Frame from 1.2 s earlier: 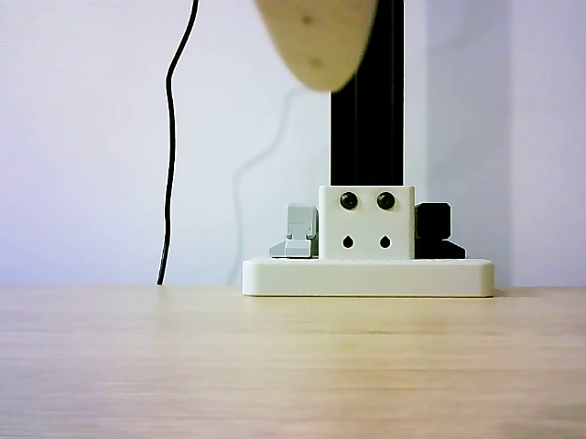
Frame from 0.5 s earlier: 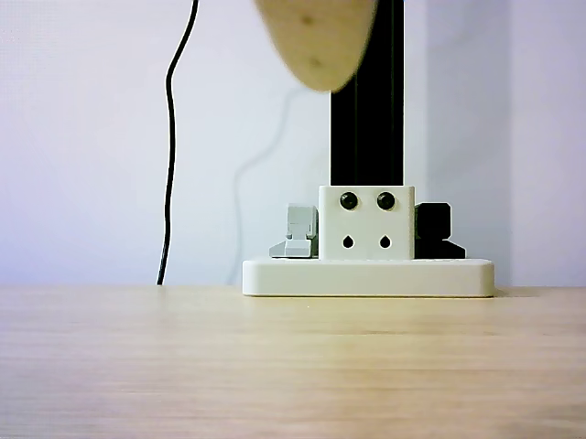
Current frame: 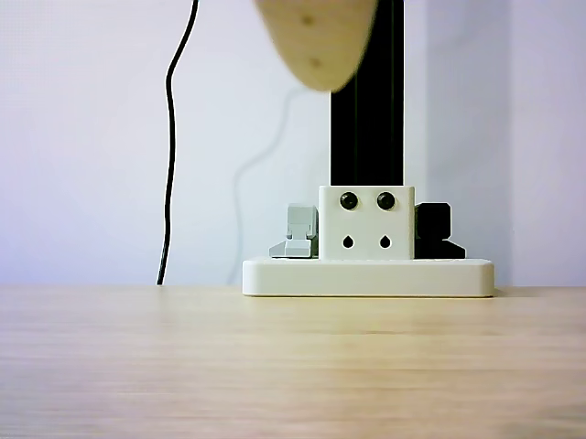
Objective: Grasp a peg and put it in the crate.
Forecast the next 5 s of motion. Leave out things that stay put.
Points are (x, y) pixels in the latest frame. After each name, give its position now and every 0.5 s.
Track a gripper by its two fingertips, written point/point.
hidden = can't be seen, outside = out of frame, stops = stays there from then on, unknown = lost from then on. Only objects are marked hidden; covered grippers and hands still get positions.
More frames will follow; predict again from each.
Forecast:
blue clothes peg: hidden hidden hidden hidden hidden (335, 397) (335, 397) (339, 318) (345, 187) (338, 66) (336, 133)
white robot gripper: (320, 75)/(327, 90) (327, 114)/(347, 138) (333, 152)/(367, 187) (323, 203)/(379, 237) (288, 272)/(379, 290) (254, 341)/(379, 343) (239, 395)/(381, 390) (265, 326)/(380, 332) (309, 181)/(377, 205) (311, 64)/(366, 79) (309, 130)/(362, 143)

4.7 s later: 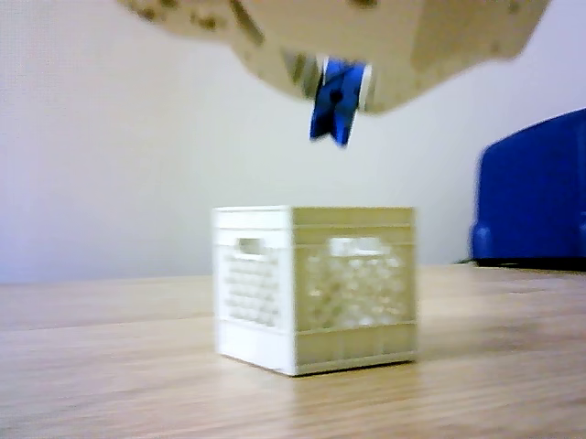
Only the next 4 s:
blue clothes peg: (337, 100) (335, 155) (332, 176) (328, 235) hidden hidden hidden hidden hidden
white robot gripper: (309, 98)/(364, 112) (309, 151)/(361, 164) (309, 166)/(359, 178) (325, 105)/(364, 119) outside outside outside (319, 44)/(324, 59) (319, 44)/(324, 59)

